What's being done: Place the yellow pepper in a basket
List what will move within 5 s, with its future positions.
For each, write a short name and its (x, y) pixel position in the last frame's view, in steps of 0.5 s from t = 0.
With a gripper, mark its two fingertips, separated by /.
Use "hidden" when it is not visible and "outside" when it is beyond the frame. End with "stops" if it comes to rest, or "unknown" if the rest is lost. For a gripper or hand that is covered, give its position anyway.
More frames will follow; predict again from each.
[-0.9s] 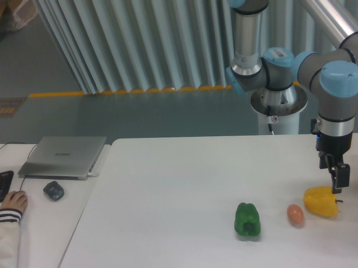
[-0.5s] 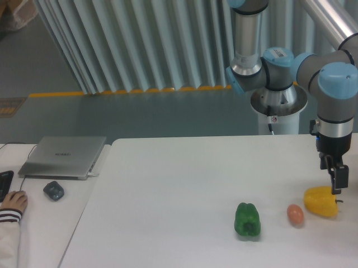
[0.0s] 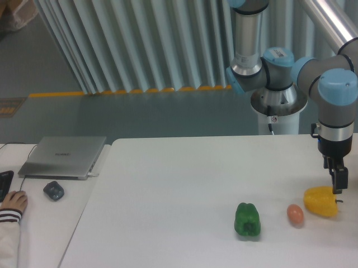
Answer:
yellow bell pepper: (321, 202) (321, 202) (321, 202) (321, 202) (321, 202) (325, 194) (328, 188) hidden hidden hidden hidden
gripper: (337, 191)/(328, 168) (341, 199)/(335, 175) (327, 209)/(326, 184) (324, 208)/(323, 183) (327, 208)/(326, 183) (330, 202)/(328, 191) (341, 184)/(337, 174) outside outside outside outside

